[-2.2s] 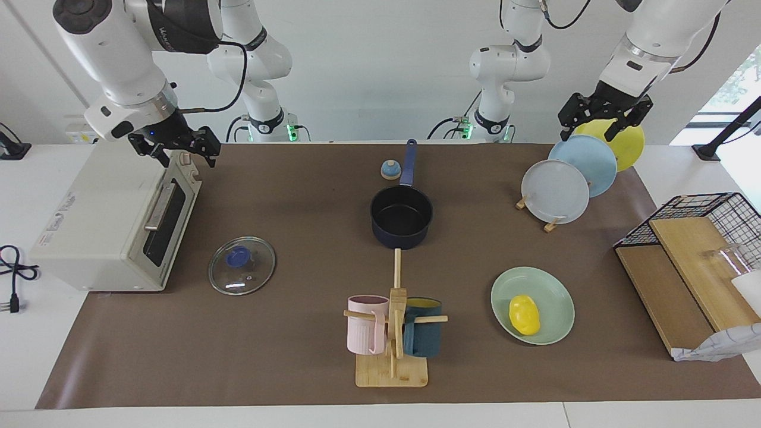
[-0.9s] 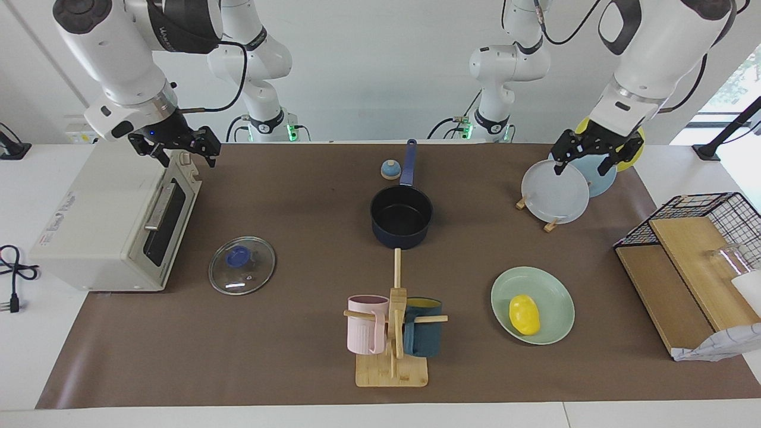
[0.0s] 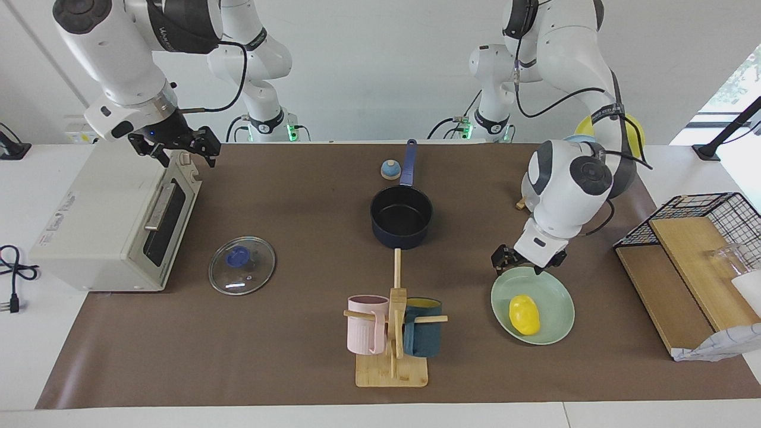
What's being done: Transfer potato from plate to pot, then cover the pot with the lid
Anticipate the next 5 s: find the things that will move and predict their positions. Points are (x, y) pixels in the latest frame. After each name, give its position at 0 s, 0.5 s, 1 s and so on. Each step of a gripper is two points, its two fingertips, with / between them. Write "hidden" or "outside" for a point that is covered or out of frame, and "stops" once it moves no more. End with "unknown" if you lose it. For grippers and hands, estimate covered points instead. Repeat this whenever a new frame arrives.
yellow potato: (524, 315) (524, 315) (524, 315) (524, 315) (524, 315) (524, 315) (525, 316) (527, 315) (519, 271) (460, 228) (411, 212)
robot's left gripper: (502, 273)/(537, 272) (496, 292)/(530, 290) (507, 297)/(541, 294) (508, 301)/(542, 297) (512, 308)/(546, 303) (513, 314)/(546, 310) (509, 315)/(541, 311) (516, 316)/(537, 313) (518, 275)/(540, 272) (428, 211)/(451, 209) (401, 214)/(421, 214)
robot's right gripper: (168, 164)/(211, 164) (168, 164)/(211, 164) (168, 164)/(211, 164) (168, 164)/(211, 164) (168, 164)/(211, 164) (175, 161)/(217, 161) (221, 195)/(260, 190) (212, 236)/(249, 228) (217, 247)/(253, 239) (223, 261)/(257, 250) (221, 267)/(254, 254)

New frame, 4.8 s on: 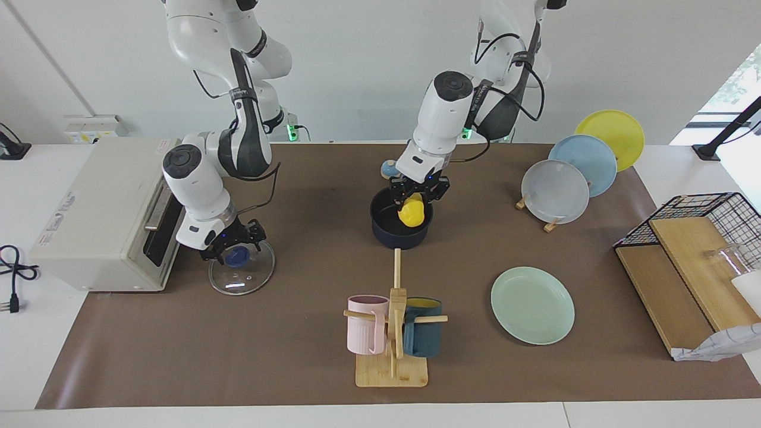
glass lid with blue knob: (241, 265) (241, 265) (240, 265) (266, 250) (282, 240) (309, 231) (355, 214) (386, 209) (399, 208) stops
robot's left gripper: (401, 210)/(422, 209) (402, 217)/(421, 216) (397, 216)/(417, 216) (393, 221)/(412, 220) (391, 220)/(416, 220) (425, 222)/(459, 219) (521, 208)/(560, 205) (577, 184)/(618, 186) (566, 164)/(606, 166) (555, 152)/(595, 155) (563, 147)/(604, 146)
robot's right gripper: (223, 262)/(257, 250) (219, 269)/(251, 256) (228, 266)/(250, 258) (253, 250)/(276, 241) (269, 240)/(293, 232) (294, 230)/(319, 224) (342, 211)/(367, 207) (379, 201)/(403, 197) (386, 206)/(409, 202) (392, 209)/(415, 205) (392, 211)/(414, 207)

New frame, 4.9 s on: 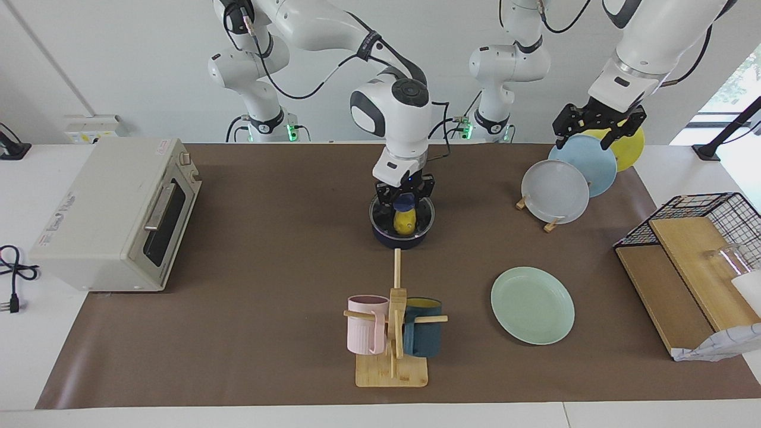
robot's right gripper: (392, 211)/(414, 207) (394, 209)/(416, 205) (393, 208)/(415, 204) (390, 207)/(412, 204) (391, 207)/(413, 205) (392, 207)/(414, 205) (390, 208)/(417, 205) (377, 211)/(412, 208) (354, 198)/(392, 196) (259, 184)/(302, 185) (210, 161)/(252, 162)

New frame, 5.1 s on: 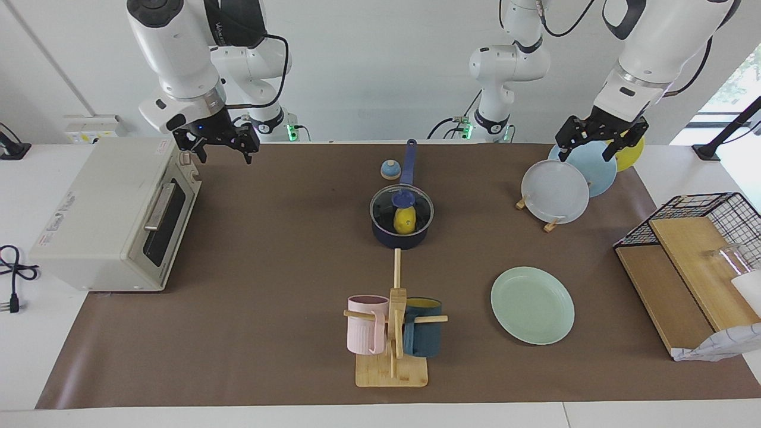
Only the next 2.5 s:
robot's right gripper: (206, 160)/(248, 161) (190, 168)/(230, 171) (187, 167)/(229, 169) (182, 164)/(224, 167) (178, 162)/(220, 165) (175, 161)/(217, 164)

